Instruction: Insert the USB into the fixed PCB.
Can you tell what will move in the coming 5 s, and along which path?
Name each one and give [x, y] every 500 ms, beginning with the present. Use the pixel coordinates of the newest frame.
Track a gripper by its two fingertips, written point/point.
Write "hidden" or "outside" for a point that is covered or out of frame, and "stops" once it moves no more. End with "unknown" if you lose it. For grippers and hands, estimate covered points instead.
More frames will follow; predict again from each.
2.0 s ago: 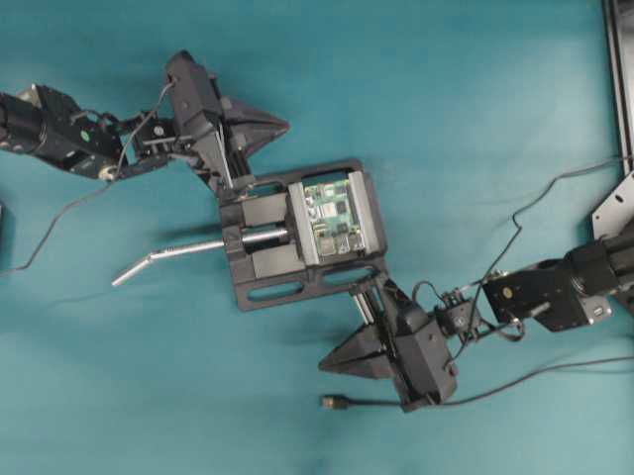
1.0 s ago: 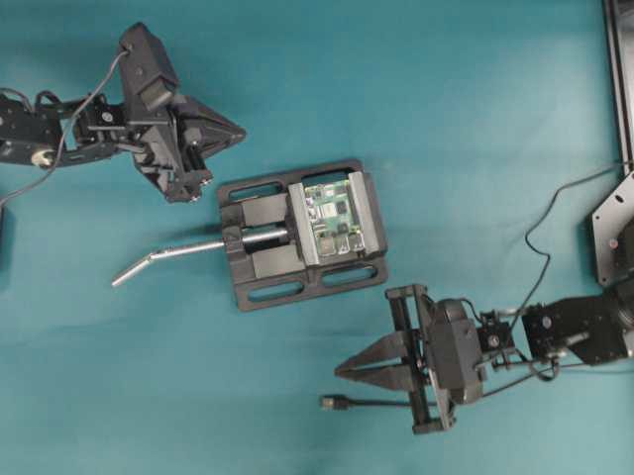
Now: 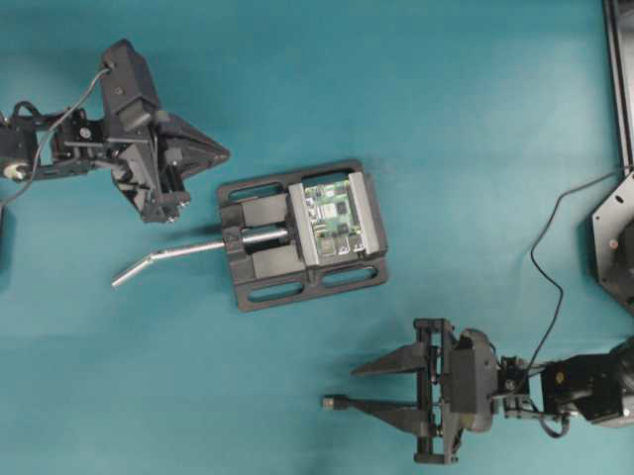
USB plug with black cable: [335, 403] [335, 403] [335, 403] [335, 403] [335, 403] [336, 404] [337, 403] [347, 385] [347, 355] [354, 333] [364, 313]
left gripper: [230, 152]/[229, 156] [229, 153]/[228, 157] [228, 159]/[227, 163] [186, 168]/[185, 174] [116, 178]/[116, 184] [66, 187]/[66, 195] [66, 191]/[66, 199] [68, 194]/[68, 202] [68, 201]/[68, 208] stops
right gripper: [350, 402]/[351, 373] [347, 410]/[348, 382] [345, 414]/[346, 385] [343, 414]/[344, 386] [339, 414]/[341, 388] [335, 411]/[336, 398] [336, 410]/[337, 398] [346, 392]/[348, 379] [346, 361]/[350, 349] [352, 339]/[359, 328] [361, 319]/[369, 310]

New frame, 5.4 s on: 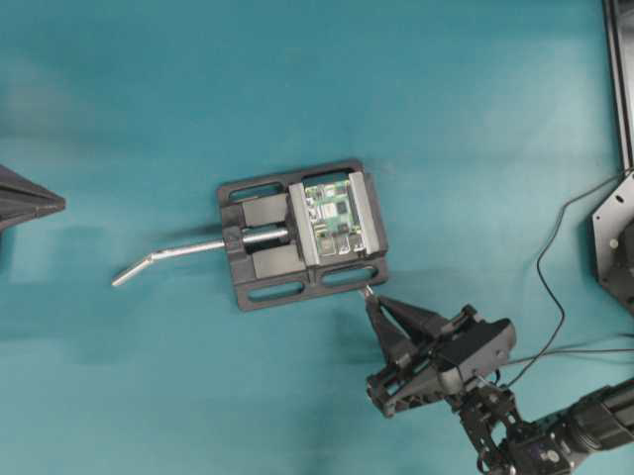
USB plug with black cable: [371, 298] [371, 283] [370, 268] [376, 266] [378, 272] [374, 271] [369, 267] [366, 264] stops
right gripper: [368, 304]/[377, 296] [366, 289]/[377, 282] [364, 273]/[377, 268] [370, 270]/[382, 267] [370, 276]/[384, 273] [366, 274]/[379, 271] [363, 271]/[376, 268] [359, 267]/[372, 264] stops

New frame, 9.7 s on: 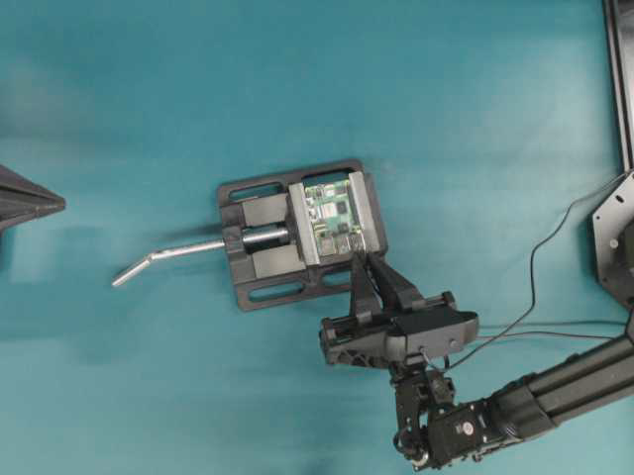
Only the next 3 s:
right gripper: [355, 253]/[369, 251] [355, 253]/[369, 251] [355, 253]/[369, 251] [355, 253]/[369, 251] [355, 253]/[373, 250] [357, 252]/[385, 247] [358, 251]/[392, 245]

